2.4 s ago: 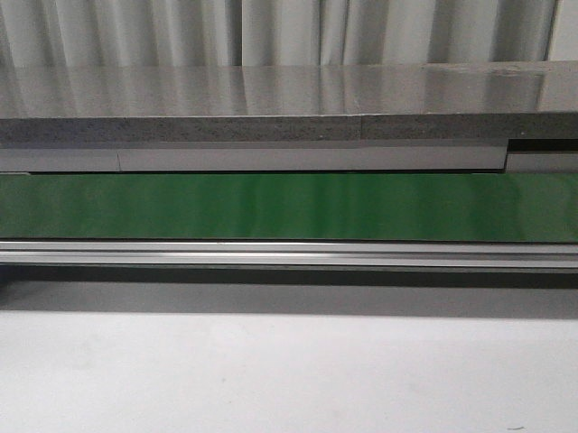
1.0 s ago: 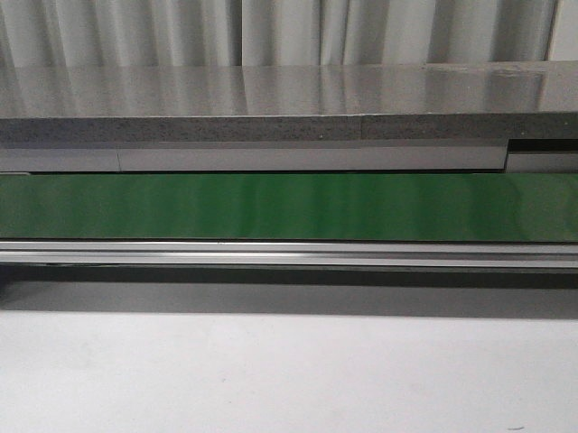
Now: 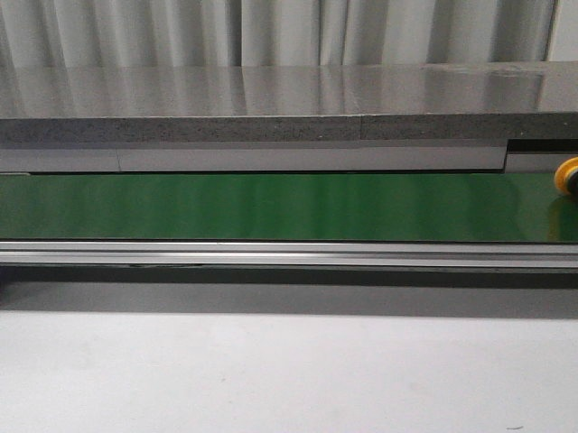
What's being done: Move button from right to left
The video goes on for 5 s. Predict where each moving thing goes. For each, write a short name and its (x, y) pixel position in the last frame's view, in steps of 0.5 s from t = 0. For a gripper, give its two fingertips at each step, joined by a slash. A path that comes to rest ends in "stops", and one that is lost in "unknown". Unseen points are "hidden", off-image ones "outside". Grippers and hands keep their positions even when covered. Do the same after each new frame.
black push button with yellow cap: (574, 183) (553, 191) (517, 192) (476, 192) (435, 192) (395, 192) (355, 192) (317, 193) (278, 192) (240, 193) (201, 193)
black robot gripper: outside outside outside outside outside outside outside outside (17, 106)/(57, 96) (53, 129)/(150, 118) (79, 159)/(173, 149)

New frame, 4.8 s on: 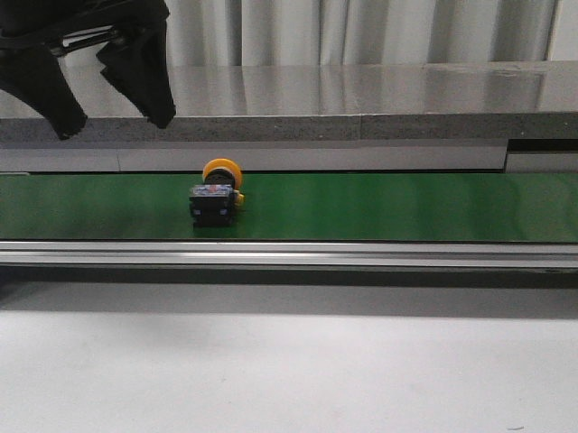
black push button with yellow cap: (217, 193) (177, 193) (144, 193) (93, 146) hidden hidden hidden hidden hidden hidden hidden
black robot gripper: (69, 136)/(165, 125) (95, 193)/(186, 183) (113, 214)/(180, 209) (66, 170)/(120, 166) outside outside outside outside outside outside outside

